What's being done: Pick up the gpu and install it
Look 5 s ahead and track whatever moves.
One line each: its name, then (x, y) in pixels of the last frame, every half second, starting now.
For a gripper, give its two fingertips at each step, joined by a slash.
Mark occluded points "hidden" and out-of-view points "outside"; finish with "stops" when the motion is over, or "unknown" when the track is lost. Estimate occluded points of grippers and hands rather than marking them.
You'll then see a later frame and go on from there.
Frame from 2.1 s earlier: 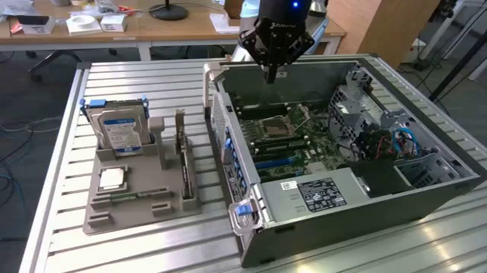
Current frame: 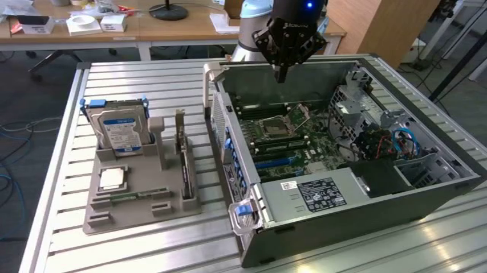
gripper: (281, 80)/(281, 80) (291, 79)/(291, 79) (298, 78)/(298, 78) (295, 79)/(295, 79) (291, 81)/(291, 81) (291, 86)/(291, 86) (294, 90)/(294, 90) (304, 90)/(304, 90) (308, 90)/(308, 90) stops

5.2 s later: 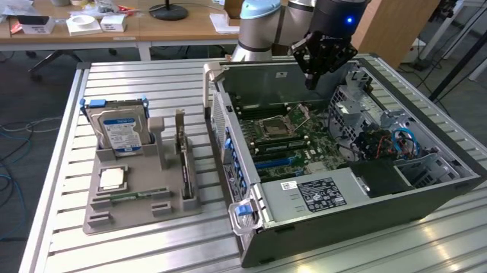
gripper: (309, 87)/(309, 87) (306, 85)/(306, 85) (309, 89)/(309, 89) (310, 94)/(310, 94) (308, 96)/(308, 96) (305, 92)/(305, 92) (303, 91)/(303, 91) (304, 94)/(304, 94) (302, 92)/(302, 92) stops

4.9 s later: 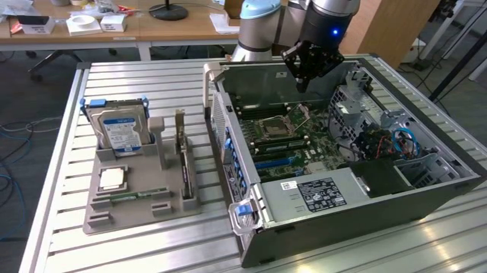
gripper: (300, 89)/(300, 89) (300, 89)/(300, 89) (300, 89)/(300, 89) (300, 90)/(300, 90) (300, 90)/(300, 90) (300, 90)/(300, 90) (300, 89)/(300, 89) (300, 90)/(300, 90) (302, 93)/(302, 93) (304, 98)/(304, 98) (303, 101)/(303, 101)

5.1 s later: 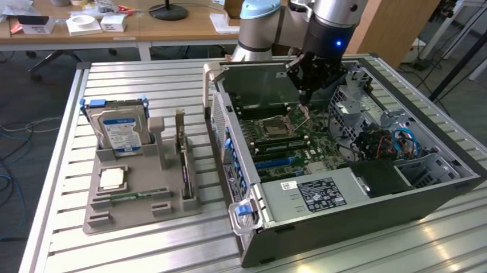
gripper: (303, 102)/(303, 102) (303, 100)/(303, 100) (306, 93)/(305, 93) (308, 87)/(308, 88) (311, 92)/(311, 92) (315, 97)/(315, 97) (318, 102)/(318, 102) (318, 99)/(318, 99) (314, 92)/(314, 92) (310, 87)/(310, 87) (308, 83)/(308, 83)

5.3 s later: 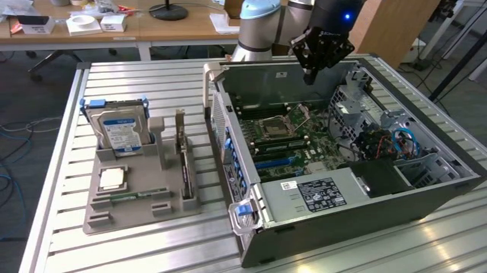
gripper: (307, 82)/(307, 82) (307, 82)/(307, 82) (305, 82)/(305, 82) (297, 84)/(297, 84) (295, 85)/(295, 85) (299, 84)/(299, 84) (304, 84)/(304, 84) stops

